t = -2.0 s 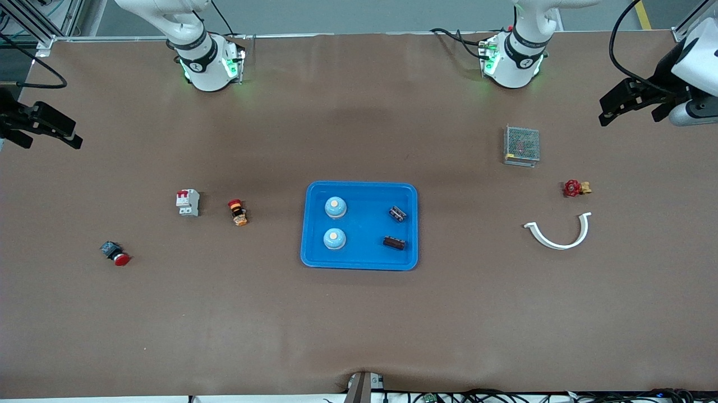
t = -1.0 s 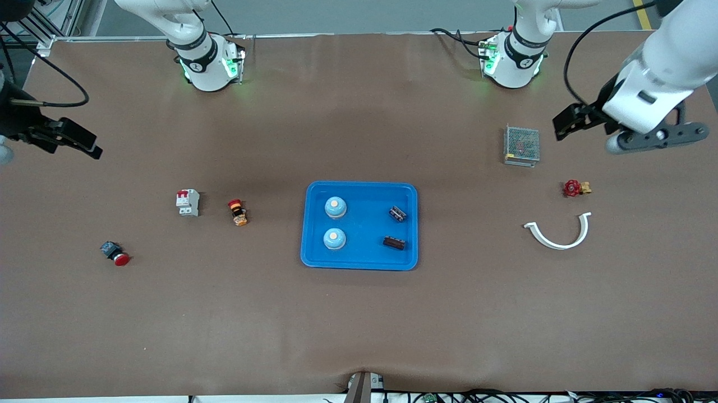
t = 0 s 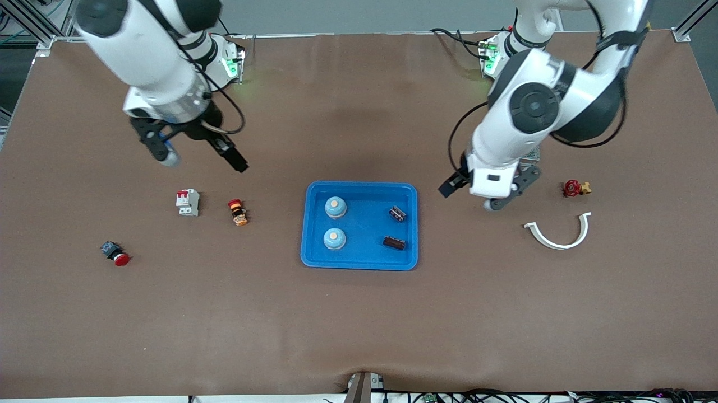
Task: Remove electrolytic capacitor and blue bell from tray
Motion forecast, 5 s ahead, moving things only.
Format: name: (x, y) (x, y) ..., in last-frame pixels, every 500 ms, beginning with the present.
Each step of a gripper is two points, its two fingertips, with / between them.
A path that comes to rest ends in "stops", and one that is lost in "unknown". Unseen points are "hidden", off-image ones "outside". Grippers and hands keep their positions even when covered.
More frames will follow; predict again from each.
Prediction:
light blue bell: (335, 207) (335, 207) (335, 207) (335, 207) (335, 207) (335, 207) (335, 207) (336, 207) (333, 208) (313, 210) (293, 211)
robot's left gripper: (447, 191)/(474, 169) (414, 206)/(435, 182) (396, 216)/(411, 192) (391, 220)/(405, 197) (390, 219)/(400, 201) (391, 217)/(396, 208) (390, 222)/(395, 213) (426, 222)/(430, 212) (461, 221)/(466, 211) (490, 224)/(496, 214) (490, 219)/(496, 210)
robot's right gripper: (224, 143)/(245, 169) (283, 161)/(298, 189) (305, 182)/(315, 210) (315, 191)/(323, 218) (324, 199)/(330, 225) (333, 194)/(340, 220) (335, 194)/(342, 220) (334, 197)/(340, 221) (338, 199)/(344, 216) (335, 199)/(342, 217) (302, 198)/(316, 216)

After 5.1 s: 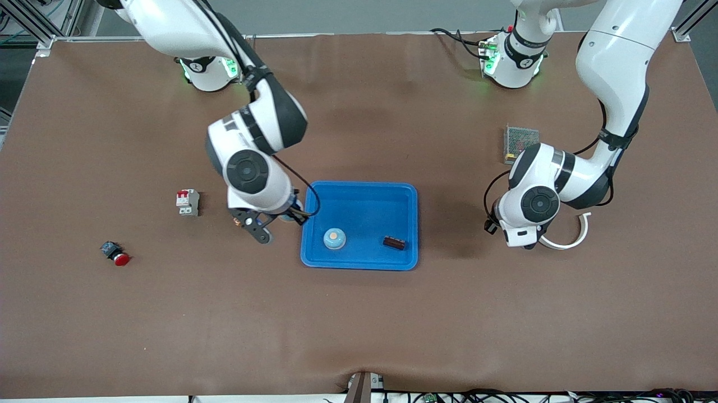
light blue bell: (287, 212) (242, 216) (188, 213) (131, 206) (109, 201) (100, 194) (84, 183) (102, 175) (118, 177) stops
dark brown capacitor: (394, 243) (394, 243) (394, 243) (394, 243) (394, 243) (394, 243) (394, 243) (394, 243) (394, 243) (395, 241) (428, 230)
robot's left gripper: (491, 218)/(497, 209) (494, 220)/(500, 211) (493, 232)/(508, 207) (484, 237)/(497, 211) (453, 242)/(461, 213) (412, 248)/(417, 219) (391, 249)/(394, 223) (392, 251)/(394, 229) (394, 248)/(395, 238) (396, 247)/(397, 238) (420, 235)/(422, 224)
robot's right gripper: (285, 200)/(302, 216) (231, 207)/(256, 212) (171, 209)/(198, 204) (113, 207)/(140, 196) (90, 205)/(115, 192) (88, 199)/(111, 186) (71, 189)/(94, 177) (91, 178)/(110, 168) (108, 179)/(126, 171) (111, 180)/(128, 172) (105, 182)/(129, 170)

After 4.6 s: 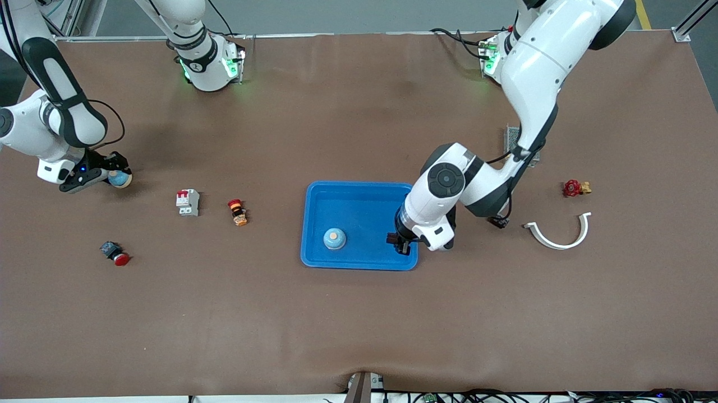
dark brown capacitor: (397, 241) (433, 228) (468, 216) (502, 208) (535, 200) (562, 196) (559, 204) (556, 210) (553, 212) stops
robot's left gripper: (397, 246)/(399, 237) (427, 234)/(428, 223) (470, 220)/(474, 209) (515, 200)/(521, 190) (539, 188)/(548, 181) (557, 195)/(567, 191) (553, 206)/(562, 202) (554, 213)/(563, 209) (549, 215)/(558, 211) (547, 221)/(568, 211) (559, 221)/(587, 208)
robot's right gripper: (111, 180)/(128, 172) (105, 182)/(129, 169) (85, 183)/(111, 172) (111, 189)/(136, 191) (165, 193)/(189, 206) (243, 194)/(259, 219) (287, 213)/(296, 242) (310, 218)/(314, 248) (324, 217)/(326, 245) (332, 218)/(335, 246) (334, 222)/(336, 249)

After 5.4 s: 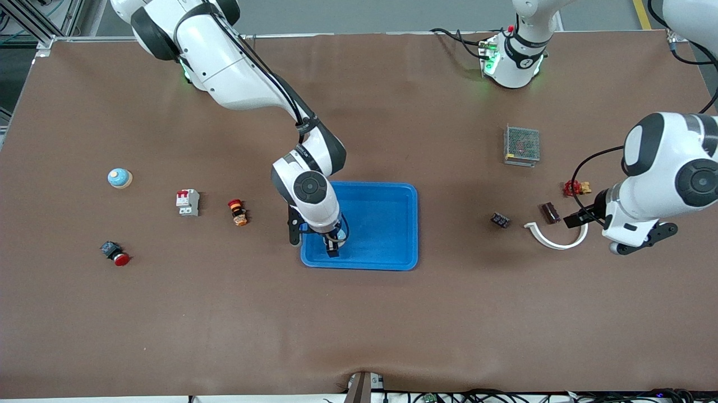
light blue bell: (334, 238) (339, 237) (341, 234) (333, 235) (311, 236) (272, 238) (233, 239) (180, 223) (144, 209) (117, 198) (112, 198)
robot's left gripper: (570, 220)/(602, 206) (589, 217)/(625, 201) (582, 196)/(625, 184) (594, 168)/(646, 161) (607, 140)/(657, 135) (609, 127)/(659, 121) (608, 128)/(657, 122) stops
robot's right gripper: (333, 228)/(335, 248) (335, 228)/(338, 247) (345, 224)/(349, 243) (340, 222)/(344, 241) (306, 226)/(316, 245) (264, 231)/(283, 244) (224, 236)/(248, 241) (167, 223)/(191, 223) (135, 212)/(156, 208) (106, 202)/(125, 196) (109, 201)/(125, 194)

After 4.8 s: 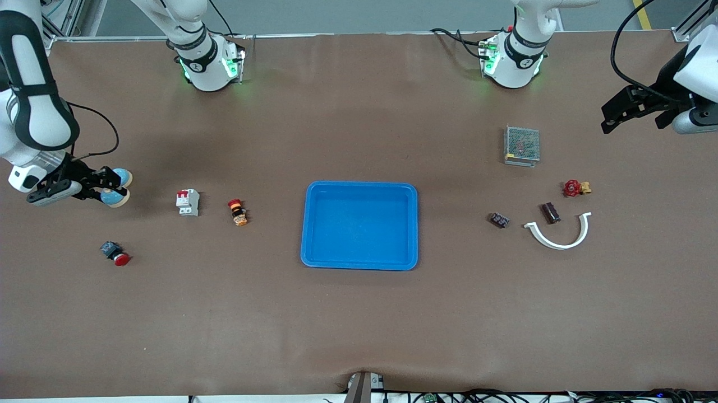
robot's left gripper: (606, 130)/(655, 125) (607, 134)/(656, 129) (606, 138)/(655, 134) (606, 139)/(656, 134) (605, 143)/(654, 138) (605, 144)/(653, 139) (605, 145)/(653, 141) (605, 147)/(653, 143) (601, 153)/(648, 149) stops
robot's right gripper: (107, 200)/(125, 194) (104, 204)/(120, 197) (99, 207)/(115, 201) (102, 209)/(118, 203) (109, 210)/(123, 205) (104, 208)/(119, 204) (102, 206)/(118, 201) (102, 205)/(117, 201) (103, 207)/(118, 203) (98, 205)/(119, 200) (80, 208)/(102, 204)

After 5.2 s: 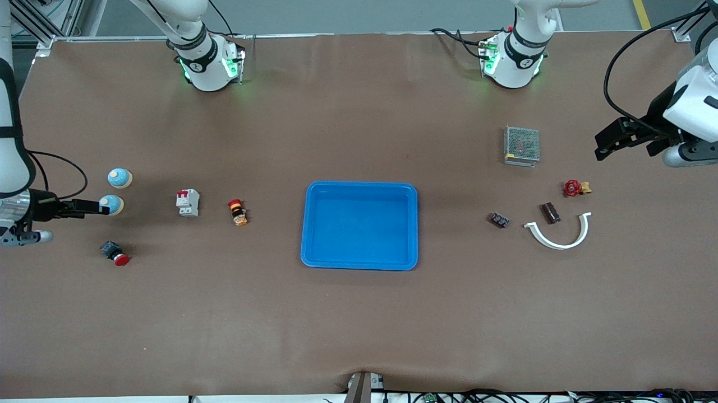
robot's left gripper: (600, 156)/(647, 152) (600, 153)/(647, 149) (604, 149)/(652, 145) (606, 144)/(655, 139) (603, 137)/(652, 133) (600, 126)/(649, 121) (599, 127)/(648, 123) (600, 128)/(649, 123) (605, 125)/(654, 120) stops
robot's right gripper: (84, 215)/(107, 211) (109, 227)/(135, 228) (130, 234)/(158, 237) (124, 234)/(158, 233) (88, 213)/(127, 212) (51, 203)/(98, 202) (16, 158)/(68, 157) (14, 154)/(66, 153) (18, 151)/(69, 151) (34, 148)/(81, 148) (35, 149)/(82, 148)

